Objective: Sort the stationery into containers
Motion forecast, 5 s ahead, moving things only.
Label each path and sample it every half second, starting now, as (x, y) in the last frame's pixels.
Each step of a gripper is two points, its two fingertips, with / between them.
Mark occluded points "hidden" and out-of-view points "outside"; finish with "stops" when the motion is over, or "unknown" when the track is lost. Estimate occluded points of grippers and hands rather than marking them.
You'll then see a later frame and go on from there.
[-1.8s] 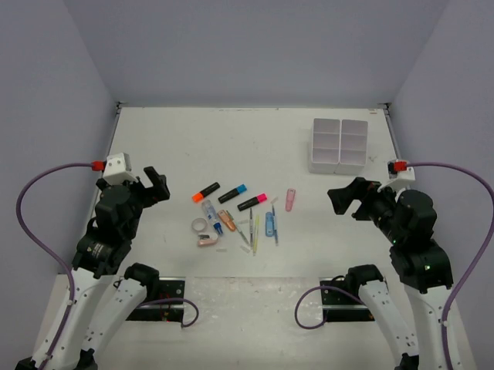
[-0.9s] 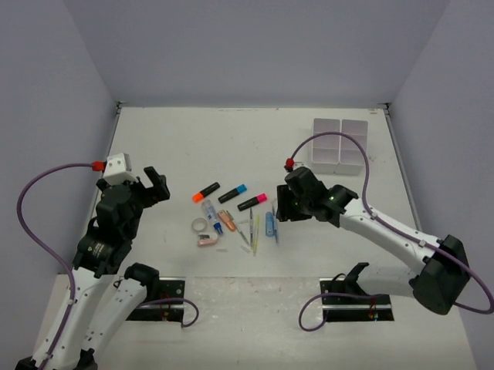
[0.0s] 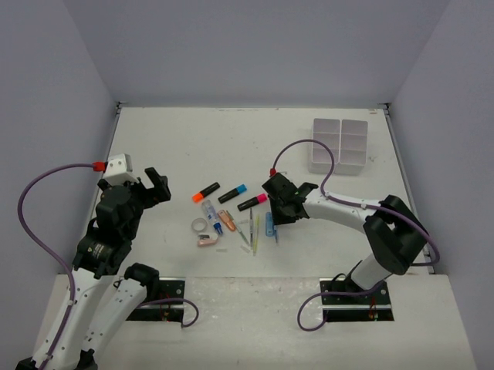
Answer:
blue pen: (275, 225) (276, 224) (296, 218) (315, 213) (325, 210) (331, 209) stops
robot's left gripper: (135, 184)/(165, 177) (136, 184)/(165, 177) (173, 166)/(201, 163) (278, 194)/(287, 200) (272, 201)/(282, 208) (272, 205)/(287, 206) (280, 217)/(295, 214) (281, 224)/(296, 219) (280, 233)/(294, 230) (281, 234)/(295, 231) (284, 241)/(299, 239)
robot's right gripper: (275, 222)/(281, 222) (275, 223)/(277, 222) (288, 216)/(289, 216) (324, 205)/(325, 205) (325, 208)/(326, 208) (330, 208)/(331, 208) stops

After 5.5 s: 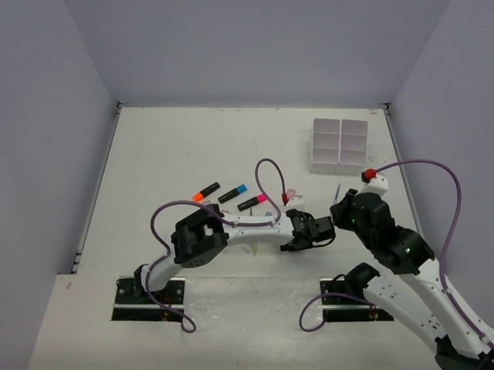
blue pen: (334, 208) (334, 208) (335, 208) (336, 208) (335, 209) (331, 210) (332, 208) (337, 204) (341, 201) (344, 200) (345, 201)
robot's left gripper: (286, 245)/(300, 243) (288, 251)/(302, 250) (292, 252)/(300, 252) (285, 248)/(293, 250) (275, 245)/(280, 251) (283, 253)/(287, 260) (279, 245)/(290, 263) (276, 232)/(298, 248) (279, 234)/(304, 228) (283, 239)/(300, 230) (286, 244)/(297, 238)
robot's right gripper: (333, 207)/(334, 207) (333, 207)/(335, 207) (334, 207)/(335, 207) (336, 207)/(337, 208) (335, 207)/(336, 208) (330, 209)/(331, 209) (331, 209)/(332, 209) (338, 202)/(339, 202) (341, 199)/(342, 199) stops

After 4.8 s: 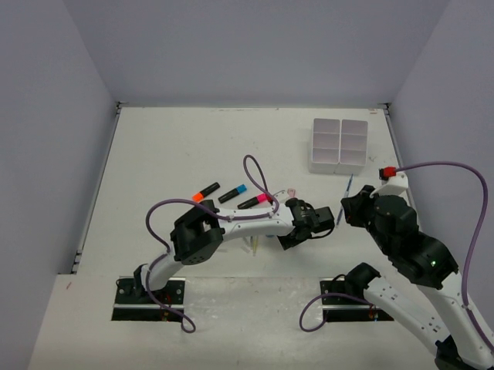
blue pen: (345, 200) (344, 202) (344, 202) (325, 209) (282, 231) (278, 228) (277, 225) (278, 223) (279, 219) (280, 212) (277, 205)
clear pen cap: hidden hidden hidden hidden (248, 183) (264, 190) (271, 191) (274, 190) (277, 189) (279, 187) (277, 182)
robot's left gripper: (286, 242)/(297, 237) (286, 242)/(296, 236) (290, 242)/(294, 240) (273, 234)/(273, 234) (244, 178)/(244, 179) (268, 192)/(268, 192) (270, 189)/(270, 189) (274, 189)/(274, 189) (277, 188)/(277, 188) (280, 187)/(280, 188) (280, 189)/(281, 190)
robot's right gripper: (344, 199)/(345, 199) (344, 200)/(345, 200) (344, 200)/(345, 200) (324, 207)/(325, 207) (278, 232)/(278, 232) (276, 226)/(276, 225) (275, 225)/(276, 225) (276, 224)/(276, 223) (278, 219)/(278, 219) (280, 211)/(280, 211) (276, 206)/(277, 205)

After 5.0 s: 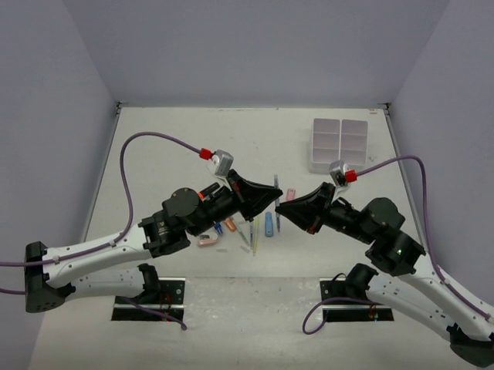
blue pen: (277, 204) (275, 204) (275, 203) (274, 197) (270, 192) (265, 193) (270, 199) (268, 196) (260, 193) hidden hidden
robot's left gripper: (281, 190)/(281, 190) (276, 184)/(285, 196) (278, 171)/(284, 176) (283, 174)/(284, 174) (274, 164)/(274, 165) (278, 171)/(279, 171) (283, 177)/(283, 178) (272, 169)/(273, 169) (276, 168)/(283, 173) (202, 157)/(236, 154) (199, 201)/(229, 203)
robot's right gripper: (276, 206)/(277, 205) (266, 207)/(267, 206) (266, 208)/(266, 207) (267, 202)/(268, 201) (263, 192)/(264, 191) (256, 196)/(257, 195) (262, 200)/(263, 199) (263, 192)/(264, 191) (254, 189)/(254, 188) (313, 126)/(314, 127) (331, 116)/(332, 116)

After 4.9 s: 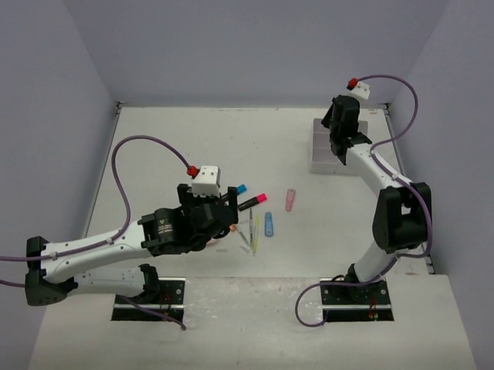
yellow pen: (256, 235) (256, 235) (256, 235) (256, 235) (256, 235) (256, 235) (256, 235) (269, 223) (280, 216) (286, 216) (287, 217)
robot's left gripper: (201, 197)/(233, 199) (204, 212)/(233, 214) (204, 212)/(233, 214) (190, 207)/(221, 205) (193, 220)/(222, 222) (197, 222)/(225, 224) (195, 223)/(223, 224) (202, 233)/(229, 229) (222, 251)/(239, 241) (240, 249)/(245, 246) (243, 246)/(246, 243)
robot's right gripper: (331, 112)/(332, 113) (335, 109)/(336, 109) (321, 114)/(337, 119) (264, 194)/(268, 194) (257, 226)/(261, 226) (255, 229)/(258, 229) (255, 230)/(258, 230) (269, 217)/(270, 217) (279, 210)/(279, 210) (287, 213)/(288, 213) (287, 214)/(288, 214)

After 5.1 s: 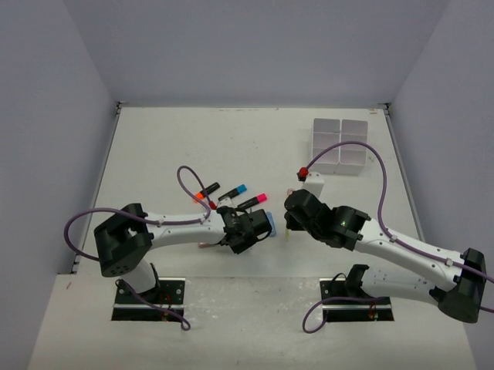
yellow pen: (287, 217) (287, 218) (286, 219) (279, 222) (259, 238) (260, 231) (263, 226) (263, 223) (265, 219) (264, 212) (263, 204)
clear pen cap: hidden hidden hidden hidden (255, 187) (258, 188) (260, 190) (261, 192) (263, 193) (263, 188) (260, 182)
robot's left gripper: (244, 246)/(248, 243) (243, 247)/(247, 244) (242, 248)/(245, 246) (240, 240)/(240, 240) (256, 186)/(256, 186) (258, 187)/(259, 187) (260, 188)/(260, 188) (261, 190)/(261, 190) (262, 192)/(263, 192) (262, 188)/(263, 188) (263, 193)/(264, 194)
robot's right gripper: (287, 215)/(288, 215) (287, 215)/(288, 215) (287, 215)/(287, 215) (278, 220)/(279, 220) (257, 235)/(257, 234) (259, 226)/(259, 226) (263, 222)/(263, 221) (263, 220)/(264, 220) (264, 217)/(265, 217) (266, 207)/(266, 206) (262, 203)/(262, 202)

